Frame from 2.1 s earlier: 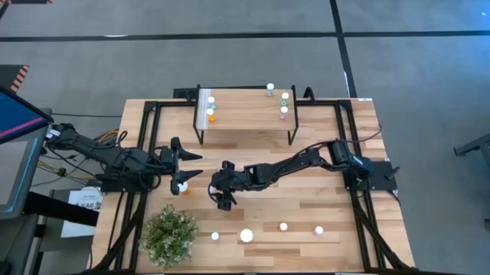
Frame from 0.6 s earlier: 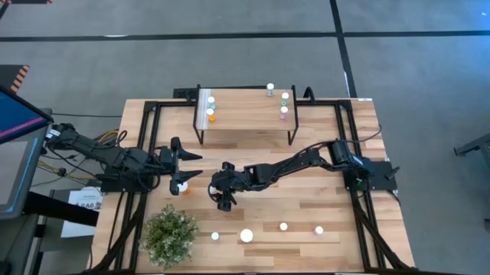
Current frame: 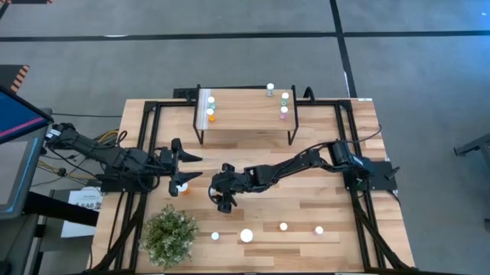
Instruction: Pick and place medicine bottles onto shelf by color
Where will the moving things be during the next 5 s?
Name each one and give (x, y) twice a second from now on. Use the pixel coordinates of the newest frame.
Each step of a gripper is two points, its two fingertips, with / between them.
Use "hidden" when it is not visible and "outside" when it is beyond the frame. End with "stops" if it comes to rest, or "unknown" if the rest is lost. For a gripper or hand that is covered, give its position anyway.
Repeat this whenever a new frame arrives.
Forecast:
small orange medicine bottle: (212, 192) (213, 190) (213, 190) (213, 190) (213, 190) (213, 190) (214, 189) (215, 190) (216, 191) (217, 192) (221, 178)

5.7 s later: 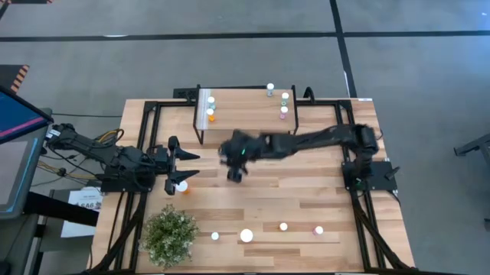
small orange medicine bottle: (225, 158) (232, 105) stops
robot's left gripper: (200, 158)/(200, 170) (200, 158)/(200, 170) (200, 158)/(200, 170) (200, 158)/(200, 170) (200, 158)/(200, 170) (200, 158)/(200, 170) (200, 158)/(200, 171) (200, 161)/(201, 173) (195, 166)/(196, 176) (185, 175)/(189, 184) (179, 176)/(184, 189)
robot's right gripper: (219, 162)/(221, 156) (230, 104)/(233, 99) (227, 102)/(231, 97) (230, 101)/(233, 96) (230, 103)/(235, 95) (231, 104)/(237, 96) (234, 100)/(241, 92) (242, 139)/(245, 128) (252, 186)/(252, 174) (251, 195)/(251, 181) (249, 190)/(250, 177)

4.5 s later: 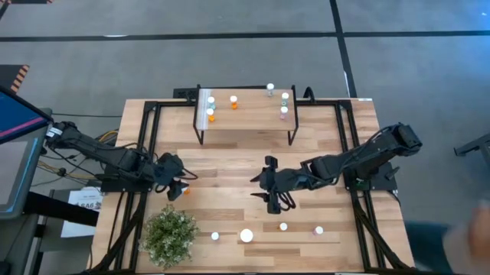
large orange medicine bottle: (183, 188) (183, 187) (188, 182) (199, 177) (212, 177) (214, 178) (213, 177) (214, 175) (221, 176) (227, 177) (227, 179)
robot's left gripper: (185, 175)/(189, 184) (179, 176)/(184, 189) (177, 179)/(182, 192) (184, 183)/(187, 192) (202, 171)/(206, 182) (207, 169)/(216, 179) (207, 172)/(216, 181) (216, 173)/(219, 179) (228, 176)/(228, 186) stops
robot's right gripper: (251, 195)/(251, 181) (249, 190)/(250, 177) (249, 190)/(249, 177) (249, 190)/(249, 177) (245, 182)/(246, 169) (245, 178)/(247, 166) (246, 179)/(248, 166) (248, 177)/(250, 165) (252, 174)/(252, 161) (240, 185)/(239, 165) (227, 189)/(225, 169)

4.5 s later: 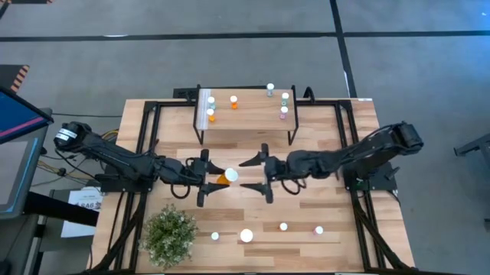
large orange medicine bottle: (227, 177) (227, 179) (227, 180) (228, 175) (235, 148) (243, 120) (249, 101) (254, 96) (255, 94) (253, 97) (252, 98)
robot's left gripper: (230, 174)/(229, 184) (230, 177)/(229, 187) (230, 177)/(229, 187) (230, 177)/(229, 187) (226, 166)/(227, 182) (211, 152)/(215, 168) (210, 150)/(215, 167) (206, 149)/(209, 166) stops
robot's right gripper: (240, 185)/(239, 165) (227, 189)/(225, 169) (228, 188)/(226, 173) (229, 186)/(227, 176) (228, 175)/(227, 164) (231, 136)/(234, 126) (252, 97)/(258, 90) (253, 95)/(259, 88) (253, 96)/(259, 90) (246, 98)/(253, 92) (247, 99)/(255, 93)

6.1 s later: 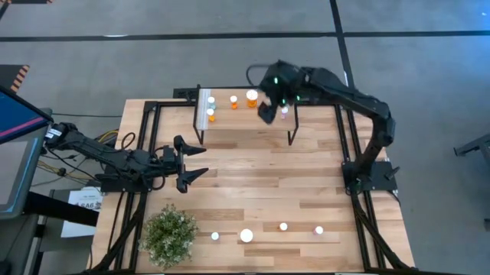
robot's right gripper: (257, 109)/(266, 97) (267, 170)/(270, 154) (281, 219)/(280, 202) (282, 229)/(283, 213) (283, 237)/(284, 220) (282, 235)/(283, 219) (282, 235)/(283, 219) (282, 232)/(283, 222) (282, 229)/(282, 222) (269, 201)/(268, 194) (257, 144)/(258, 137)

